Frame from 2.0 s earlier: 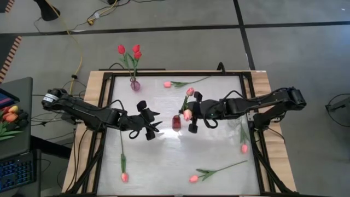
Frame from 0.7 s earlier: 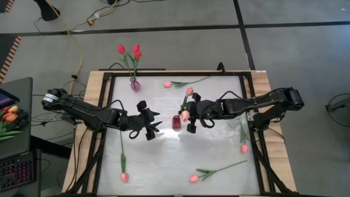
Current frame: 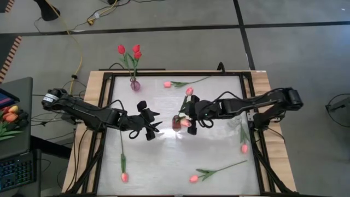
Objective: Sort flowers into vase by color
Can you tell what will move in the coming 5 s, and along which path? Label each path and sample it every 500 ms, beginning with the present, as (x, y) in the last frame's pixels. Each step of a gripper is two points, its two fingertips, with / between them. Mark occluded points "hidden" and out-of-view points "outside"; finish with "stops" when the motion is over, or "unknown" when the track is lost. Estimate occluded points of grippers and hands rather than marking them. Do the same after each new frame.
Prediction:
peach-pink tulip: (182, 120) (186, 123) (189, 126) stops
pink tulip: (123, 160) (123, 160) (123, 160) (123, 160) (123, 160) (123, 160) (123, 160) (123, 160) (125, 160) (137, 160) (142, 160)
robot's left gripper: (160, 115)/(162, 121) (160, 116)/(162, 123) (160, 117)/(162, 124) (160, 117)/(162, 124) (160, 118)/(162, 125) (159, 130)/(159, 137) (133, 150)/(133, 157) (123, 148)/(119, 154) (120, 147)/(116, 152) (130, 144)/(126, 150) (144, 147)/(144, 154)
robot's right gripper: (178, 120)/(179, 112) (191, 124)/(192, 115) (200, 123)/(202, 115) (210, 132)/(212, 123) (220, 150)/(220, 141) (224, 160)/(222, 150) (222, 166)/(218, 157) (218, 167)/(213, 158) stops

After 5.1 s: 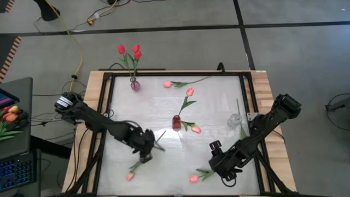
pink tulip: (142, 160) (142, 160) (139, 157) (137, 153) (136, 152) (140, 160) (149, 170) (168, 164) stops
robot's left gripper: (147, 147)/(149, 153) (146, 151)/(150, 156) (146, 153)/(150, 157) (146, 153)/(146, 153) (141, 147)/(141, 147) (135, 156)/(135, 156) (156, 168)/(156, 168) (174, 160)/(174, 160) stops
robot's right gripper: (216, 169)/(212, 160) (218, 173)/(213, 164) (219, 175)/(215, 166) (219, 175)/(215, 166) (217, 173)/(213, 164) (208, 175)/(204, 165) (198, 179)/(193, 170) (181, 172)/(178, 164) (179, 162)/(176, 156) (179, 157)/(178, 152) (179, 155)/(178, 153)

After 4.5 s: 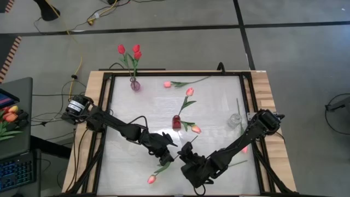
pink tulip: (168, 164) (166, 164) (166, 169) (165, 179) (159, 189) (151, 173) (145, 157) (144, 153) (145, 150) (148, 137) (157, 114)
robot's left gripper: (174, 160)/(174, 160) (173, 161)/(173, 161) (173, 159)/(174, 162) (174, 144)/(172, 151) (168, 140)/(166, 148) (166, 147)/(163, 156) (164, 148)/(162, 157) (163, 150)/(161, 158) (163, 152)/(163, 152) (164, 147)/(164, 147) (167, 116)/(167, 116)
robot's right gripper: (179, 157)/(178, 152) (179, 155)/(178, 153) (180, 159)/(180, 159) (183, 173)/(183, 173) (179, 178)/(179, 178) (165, 159)/(165, 159) (165, 154)/(165, 154) (165, 151)/(165, 151) (165, 152)/(165, 150) (166, 156)/(166, 147) (183, 160)/(184, 149)

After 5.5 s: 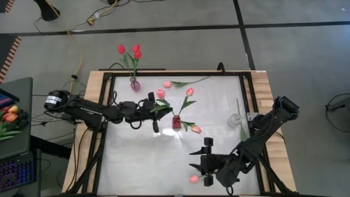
pink tulip: (165, 105) (166, 105) (171, 106) (174, 107) (174, 106) (171, 107) (168, 102) stops
robot's left gripper: (173, 109)/(173, 109) (173, 108)/(173, 108) (175, 110)/(175, 110) (178, 111)/(178, 111) (177, 113)/(177, 113) (175, 115)/(176, 118) (163, 118)/(163, 123) (155, 132)/(156, 138) (152, 143)/(152, 149) (153, 146)/(152, 151) (153, 147)/(152, 153)
robot's right gripper: (190, 164)/(190, 154) (190, 163)/(190, 154) (190, 161)/(191, 152) (202, 161)/(203, 153) (206, 164)/(206, 155) (216, 174)/(214, 165) (220, 177)/(217, 169) (221, 179)/(219, 172) (220, 176)/(218, 171) (220, 174)/(218, 169) (216, 170)/(216, 170)

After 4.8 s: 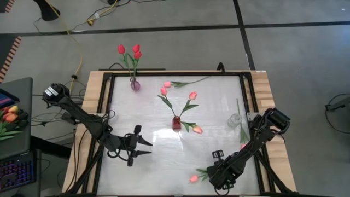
pink tulip: (212, 172) (209, 164) (221, 129) (225, 110) (230, 104) (231, 103) (231, 102) (232, 102) (229, 106) (226, 110) (225, 110)
robot's right gripper: (217, 172)/(216, 168) (213, 162)/(213, 162) (223, 130)/(223, 130) (227, 109)/(227, 109) (232, 105)/(232, 105) (232, 104)/(232, 104) (232, 104)/(232, 104) (232, 105)/(233, 104) (232, 110)/(234, 107) (234, 118)/(237, 112) (233, 121)/(235, 115)

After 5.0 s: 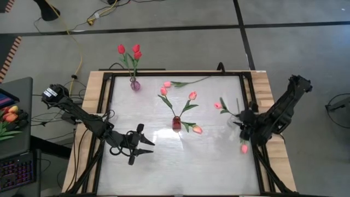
pink tulip: (225, 110) (225, 110) (226, 108) (226, 106) (226, 104) (228, 104) (232, 107) (235, 109) stops
robot's right gripper: (233, 121)/(235, 115) (231, 117)/(233, 111) (230, 113)/(233, 107) (230, 110)/(234, 105) (232, 107)/(232, 107) (233, 109)/(233, 109) (238, 112)/(238, 112) (241, 117)/(242, 115) (242, 123)/(245, 118) (242, 122)/(243, 119) (241, 113)/(242, 112)

